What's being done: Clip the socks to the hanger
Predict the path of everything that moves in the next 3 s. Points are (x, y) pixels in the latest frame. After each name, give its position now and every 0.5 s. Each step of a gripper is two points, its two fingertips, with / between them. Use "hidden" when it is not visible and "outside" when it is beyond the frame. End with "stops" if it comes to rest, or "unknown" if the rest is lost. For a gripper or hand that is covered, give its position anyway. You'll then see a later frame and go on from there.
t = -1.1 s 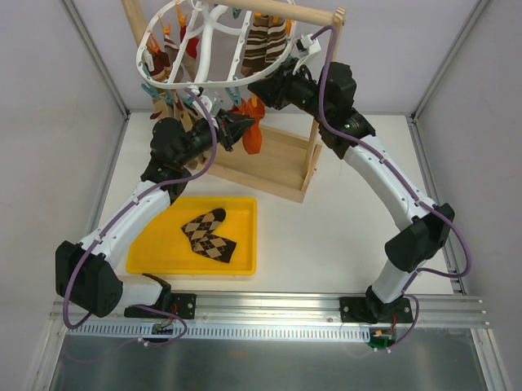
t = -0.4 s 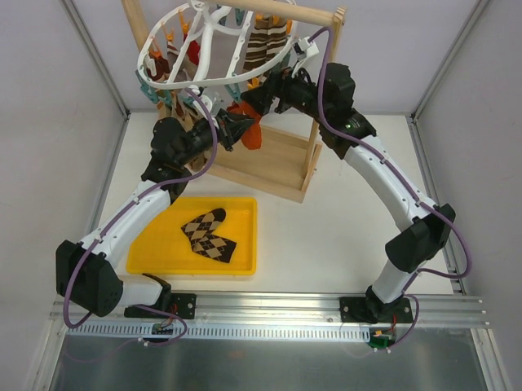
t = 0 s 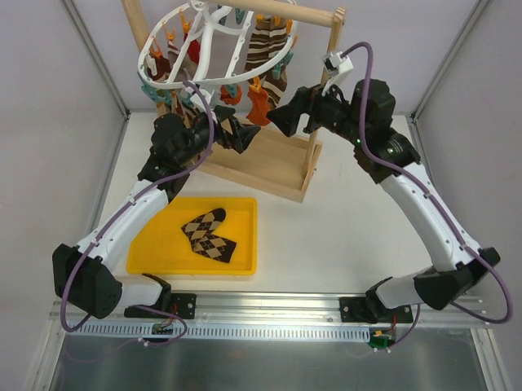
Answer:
orange sock: (259, 107) (254, 123) (253, 119) (253, 118) (255, 119) stops
robot's left gripper: (235, 109)/(259, 125) (187, 149)/(215, 149) (181, 201)/(205, 195) (183, 215)/(204, 208) stops
robot's right gripper: (268, 113)/(293, 102) (302, 166)/(328, 156) (322, 212)/(347, 204) (332, 216)/(357, 209) stops

